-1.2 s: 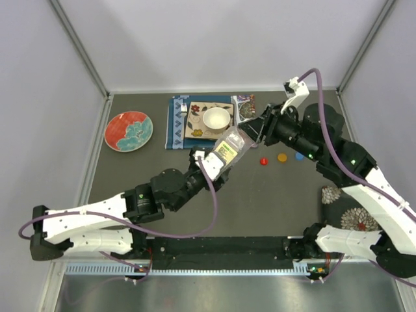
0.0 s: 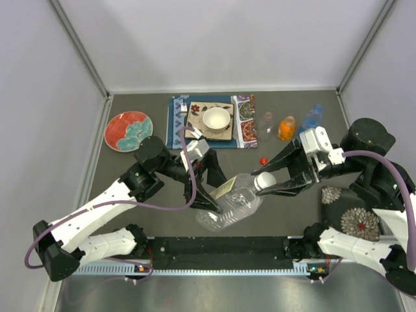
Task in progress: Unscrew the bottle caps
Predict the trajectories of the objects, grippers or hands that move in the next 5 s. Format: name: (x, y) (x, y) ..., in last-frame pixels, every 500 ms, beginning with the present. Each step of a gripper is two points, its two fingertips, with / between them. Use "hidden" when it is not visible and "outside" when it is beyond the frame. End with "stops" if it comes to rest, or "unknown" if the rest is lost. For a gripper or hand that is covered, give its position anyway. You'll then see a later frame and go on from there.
large clear bottle with yellow label: (232, 201) (233, 200) (234, 198) (218, 173) (213, 172) (214, 174) (214, 176) (214, 177) (218, 178) (223, 181) (228, 182)
white bottle cap: (265, 181) (265, 182) (276, 166) hidden hidden hidden hidden (268, 190) stops
robot's left gripper: (234, 193)/(223, 211) (234, 191)/(225, 210) (234, 192)/(226, 210) (214, 168)/(219, 186) (204, 166)/(212, 184) (204, 170)/(212, 187) (205, 171)/(213, 188) (206, 172)/(213, 189) (209, 173)/(216, 190) (216, 176)/(222, 192) (217, 177)/(223, 193)
robot's right gripper: (254, 187)/(251, 174) (255, 188)/(252, 175) (262, 182)/(260, 168) (280, 138)/(289, 137) (271, 177)/(279, 178) (268, 180)/(275, 181) (266, 184)/(274, 185) (265, 184)/(275, 185) (258, 139)/(275, 140) (236, 154)/(247, 148) (236, 156)/(240, 154)

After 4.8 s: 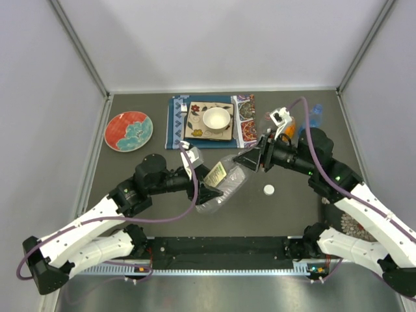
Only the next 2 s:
large clear bottle with yellow label: (225, 181) (243, 180) (292, 173) stops
robot's left gripper: (217, 176)/(223, 192) (213, 168)/(224, 188) (195, 164)/(210, 183) stops
robot's right gripper: (234, 158)/(240, 155) (249, 151)/(255, 149) (302, 154)/(311, 156) (304, 153)/(313, 156) (298, 155)/(311, 158)

